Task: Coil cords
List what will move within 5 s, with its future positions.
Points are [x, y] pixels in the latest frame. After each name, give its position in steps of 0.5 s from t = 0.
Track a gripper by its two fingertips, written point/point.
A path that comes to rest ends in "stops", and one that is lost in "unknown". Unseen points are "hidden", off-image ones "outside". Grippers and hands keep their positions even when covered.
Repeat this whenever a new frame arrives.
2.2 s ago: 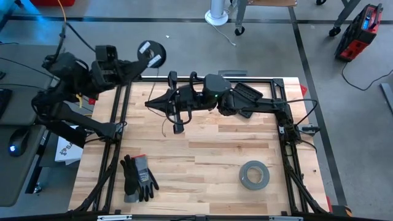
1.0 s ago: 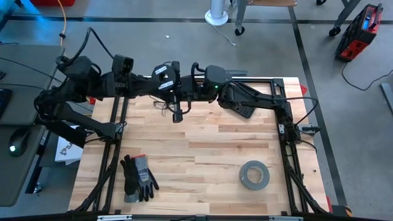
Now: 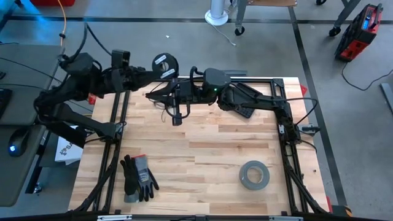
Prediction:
black spool of thin wire: [165, 67] [170, 71] [163, 73] [158, 71] [146, 73] [145, 80] [144, 87] [145, 89] [146, 88] [147, 86] [146, 78]
robot's left gripper: [161, 73]/[161, 73] [166, 79]/[166, 79] [160, 80]/[160, 80] [152, 75]/[152, 76] [144, 81]/[144, 81] [140, 95]/[140, 95] [138, 97]/[138, 97] [141, 96]/[141, 96] [144, 96]/[144, 96] [143, 95]/[143, 95] [144, 92]/[144, 93]
robot's right gripper: [146, 96]/[146, 96] [147, 90]/[147, 90] [149, 84]/[149, 84] [148, 86]/[148, 86] [152, 106]/[152, 102] [159, 101]/[160, 94] [162, 103]/[161, 96] [162, 106]/[160, 101] [161, 106]/[160, 100] [162, 105]/[160, 100] [163, 105]/[163, 105]

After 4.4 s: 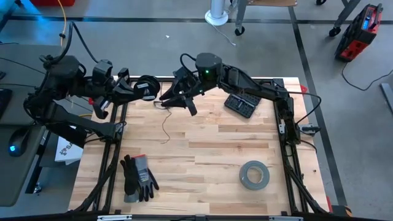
black spool of thin wire: [147, 88] [146, 80] [146, 72] [158, 74] [165, 79] [164, 76] [162, 74] [162, 82] [163, 90] [160, 82] [157, 75]
robot's left gripper: [143, 96]/[143, 96] [143, 95]/[143, 95] [142, 80]/[142, 80] [154, 82]/[154, 82] [160, 83]/[160, 83] [160, 83]/[160, 83] [162, 81]/[162, 81] [162, 84]/[162, 84] [158, 97]/[158, 97] [154, 102]/[154, 102] [155, 90]/[155, 90]
robot's right gripper: [162, 105]/[160, 100] [161, 105]/[161, 105] [166, 106]/[166, 106] [157, 104]/[157, 104] [153, 98]/[153, 98] [150, 95]/[150, 95] [150, 92]/[150, 92] [150, 83]/[150, 83] [152, 73]/[152, 73] [157, 70]/[157, 70] [164, 71]/[164, 71]

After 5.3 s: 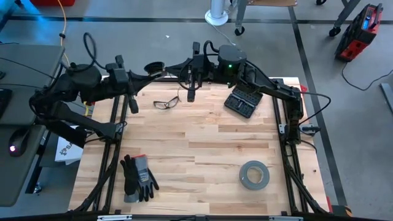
black spool of thin wire: [155, 70] [154, 71] [150, 68] [148, 65] [148, 65] [152, 68] [161, 77] [163, 83] [163, 95] [157, 103] [156, 86]
robot's left gripper: [152, 79]/[152, 79] [152, 81]/[152, 82] [149, 78]/[149, 78] [147, 76]/[147, 76] [148, 76]/[148, 76] [148, 74]/[148, 74] [157, 87]/[157, 87] [158, 91]/[158, 91] [158, 105]/[158, 105] [150, 113]/[150, 113] [152, 92]/[152, 92]
robot's right gripper: [166, 70]/[166, 70] [167, 72]/[168, 66] [169, 93]/[170, 84] [168, 90]/[169, 84] [168, 89]/[169, 84] [166, 93]/[166, 92] [154, 101]/[154, 101] [153, 94]/[153, 94] [153, 80]/[153, 80] [156, 81]/[156, 81] [163, 77]/[163, 77]

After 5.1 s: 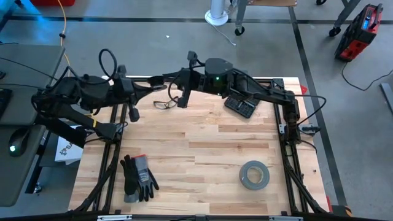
black spool of thin wire: [156, 82] [152, 76] [153, 79] [153, 78] [153, 77] [152, 75] [152, 73] [152, 73] [152, 74] [160, 79] [162, 80]
robot's right gripper: [164, 76]/[164, 76] [165, 77]/[166, 74] [170, 91]/[171, 84] [172, 96]/[173, 92] [173, 96]/[173, 96] [173, 103]/[174, 98] [175, 98]/[177, 88] [175, 96]/[175, 92] [175, 95]/[175, 95] [156, 102]/[156, 102] [150, 100]/[150, 100]

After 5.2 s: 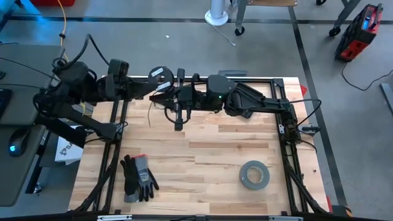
black spool of thin wire: [161, 79] [164, 87] [157, 100] [154, 102] [154, 87] [148, 76] [141, 72] [140, 74] stops
robot's left gripper: [159, 90]/[159, 90] [161, 93]/[161, 93] [151, 108]/[151, 108] [148, 114]/[148, 114] [147, 90]/[147, 90] [145, 87]/[145, 87] [137, 80]/[137, 80] [137, 83]/[137, 83] stops
robot's right gripper: [150, 97]/[150, 97] [147, 89]/[147, 89] [148, 81]/[148, 81] [155, 84]/[155, 84] [161, 80]/[161, 80] [162, 82]/[163, 81] [169, 87]/[170, 78] [168, 82]/[170, 73] [167, 82]/[168, 73] [170, 81]/[172, 73] [168, 78]/[169, 71]

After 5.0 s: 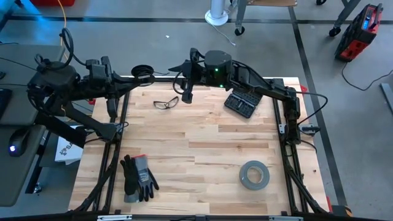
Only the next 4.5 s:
black spool of thin wire: [143, 75] [143, 73] [149, 71] [145, 65] [145, 63] [146, 64] [146, 65] [143, 64] [141, 61] [154, 63]
robot's left gripper: [139, 83]/[139, 83] [139, 83]/[139, 83] [150, 82]/[150, 82] [143, 73]/[143, 73] [142, 71]/[142, 71] [142, 73]/[142, 73] [142, 74]/[142, 74] [140, 73]/[140, 73] [138, 70]/[138, 70] [149, 70]/[149, 70]
robot's right gripper: [168, 78]/[169, 71] [168, 76]/[168, 73] [160, 92]/[160, 92] [170, 95]/[172, 88] [167, 71]/[172, 62] [166, 66]/[170, 57] [164, 71]/[167, 62] [166, 72]/[166, 69] [167, 74]/[167, 74] [155, 92]/[155, 92]

